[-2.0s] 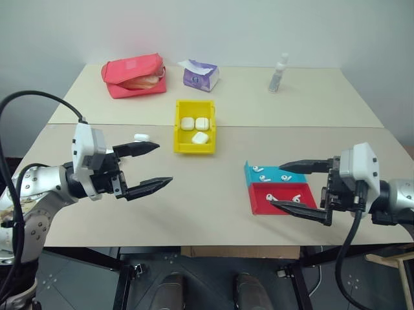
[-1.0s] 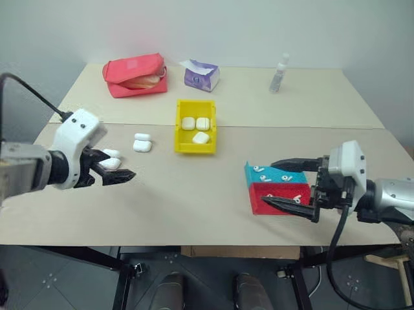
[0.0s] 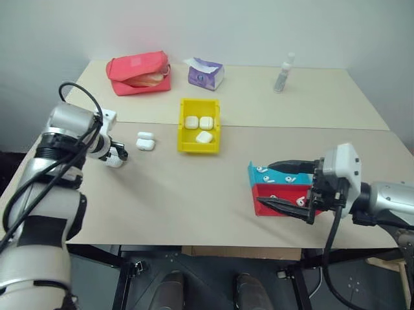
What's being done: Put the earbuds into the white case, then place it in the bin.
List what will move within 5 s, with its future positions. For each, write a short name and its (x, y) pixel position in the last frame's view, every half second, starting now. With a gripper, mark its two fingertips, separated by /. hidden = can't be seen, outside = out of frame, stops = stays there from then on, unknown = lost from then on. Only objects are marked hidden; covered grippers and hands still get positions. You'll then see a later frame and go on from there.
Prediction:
white earbud case: (111, 160) (111, 160) (113, 159) (116, 158) (126, 148) (136, 139) (150, 151) (165, 169) (179, 187) (182, 191) (182, 192)
left gripper: (107, 155)/(126, 158) (109, 158)/(131, 161) (109, 160)/(131, 163) (110, 159)/(132, 164) (120, 149)/(141, 155) (130, 138)/(150, 147) (146, 145)/(158, 161) (160, 161)/(163, 180) (174, 176)/(168, 198) (178, 180)/(163, 199) (180, 184)/(151, 197)
right gripper: (267, 166)/(256, 198) (270, 164)/(258, 198) (271, 163)/(259, 197) (270, 163)/(257, 197) (270, 162)/(257, 196) (270, 162)/(256, 195) (266, 166)/(252, 199) (262, 173)/(247, 205) (258, 179)/(243, 212) (258, 181)/(242, 214) (258, 183)/(243, 217)

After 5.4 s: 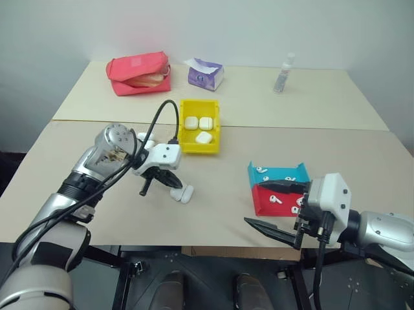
white earbud case: (182, 192) (178, 190) (177, 189) (176, 189) (177, 189) (178, 187) (217, 129) (252, 111) (252, 119) stops
left gripper: (182, 187)/(142, 195) (175, 186)/(135, 195) (171, 175)/(157, 190) (176, 176)/(168, 197) (179, 178)/(171, 201) (178, 179)/(174, 198) (213, 127)/(223, 145) (245, 110)/(262, 131) (246, 118)/(262, 138) stops
right gripper: (258, 184)/(244, 218) (258, 184)/(245, 219) (256, 185)/(243, 220) (255, 183)/(242, 219) (255, 183)/(242, 218) (256, 184)/(242, 218) (269, 178)/(255, 212) (283, 175)/(270, 206) (286, 183)/(279, 204) (278, 188)/(273, 204) (271, 191)/(269, 206)

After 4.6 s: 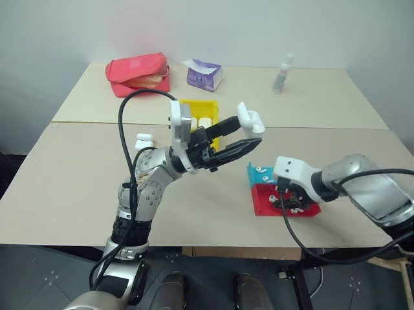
white earbud case: (252, 121) (250, 120) (249, 122) (249, 127) (254, 128) (253, 129) (252, 130) (250, 129) (246, 125) (239, 122) (235, 125)
white earbud: (272, 198) (272, 198) (274, 192) (272, 160) (264, 109) (262, 106) (259, 111) (254, 119) (250, 118) (242, 115) (238, 118)
left gripper: (245, 120)/(262, 139) (244, 119)/(261, 138) (243, 121)/(258, 142) (243, 126)/(256, 148) (248, 127)/(260, 150) (248, 127)/(260, 150) (247, 128)/(259, 151) (245, 126)/(257, 150) (241, 121)/(254, 145) (233, 119)/(247, 143) (229, 121)/(245, 144)
right gripper: (276, 189)/(271, 204) (270, 192)/(268, 206) (272, 190)/(271, 194) (270, 158)/(268, 162) (262, 105)/(256, 110) (262, 102)/(255, 107) (260, 107)/(251, 113) (277, 100)/(259, 113) (311, 84)/(284, 103) (271, 149)/(268, 165) (263, 163)/(265, 178)

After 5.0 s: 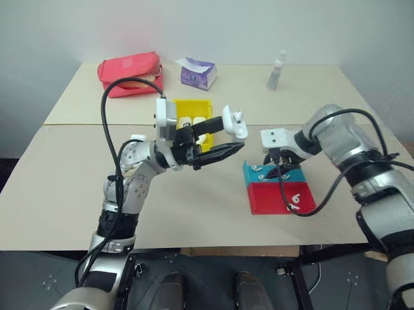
right gripper: (263, 163)/(265, 178) (261, 167)/(262, 179) (261, 168)/(261, 178) (260, 166)/(260, 173) (258, 166)/(257, 170) (256, 174)/(253, 181) (258, 174)/(256, 182) (263, 173)/(261, 181) (267, 173)/(269, 181) (265, 165)/(266, 176) (254, 163)/(256, 173)

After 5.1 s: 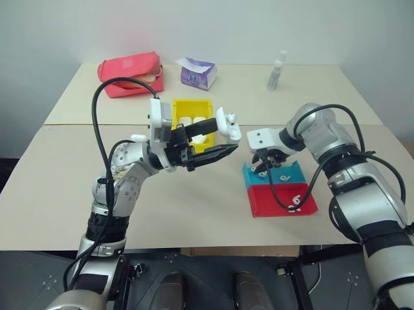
white earbud case: (230, 126) (228, 124) (227, 123) (226, 123) (225, 123) (228, 122) (233, 121) (237, 122) stops
white earbud: (231, 119) (229, 117) (228, 116) (227, 116) (227, 116) (230, 115) (235, 115) (240, 115) stops
white earbud: (256, 170) (255, 170) (254, 170) (254, 170) (256, 161) (266, 136) (265, 116) (247, 113) (244, 117) (245, 118) (242, 124)
left gripper: (223, 123)/(238, 145) (221, 121)/(237, 143) (220, 121)/(236, 143) (219, 121)/(235, 143) (218, 120)/(235, 143) (221, 119)/(237, 142) (226, 119)/(241, 141) (232, 120)/(246, 142) stops
right gripper: (252, 163)/(254, 172) (252, 165)/(254, 174) (252, 166)/(253, 174) (252, 167)/(253, 174) (255, 159)/(255, 164) (265, 133)/(262, 139) (265, 114)/(260, 118) (248, 112)/(242, 115) (246, 116)/(240, 119) (247, 117)/(239, 121) (247, 120)/(236, 129)

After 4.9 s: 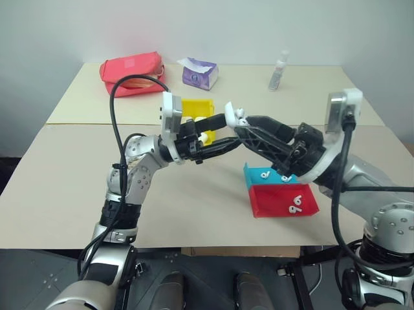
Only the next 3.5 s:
white earbud case: (236, 120) (237, 123) (253, 141) (244, 132) (192, 108) (158, 116) (197, 106) (196, 130)
white earbud: (239, 114) (241, 117) (257, 136) hidden hidden hidden hidden hidden
white earbud: (243, 123) (242, 127) (257, 146) hidden hidden hidden hidden hidden
left gripper: (232, 119)/(244, 139) (232, 121)/(245, 143) (248, 136)/(257, 160) (235, 126)/(248, 146) (182, 108)/(202, 118) (148, 119)/(169, 122) (183, 101)/(205, 105) (169, 98)/(198, 97)
right gripper: (246, 118)/(234, 128) (254, 128)/(245, 136) (230, 102)/(228, 105) (237, 129)/(236, 133) (258, 139)/(257, 142) (250, 153)/(248, 156) (250, 148)/(248, 150) (252, 147)/(251, 149)

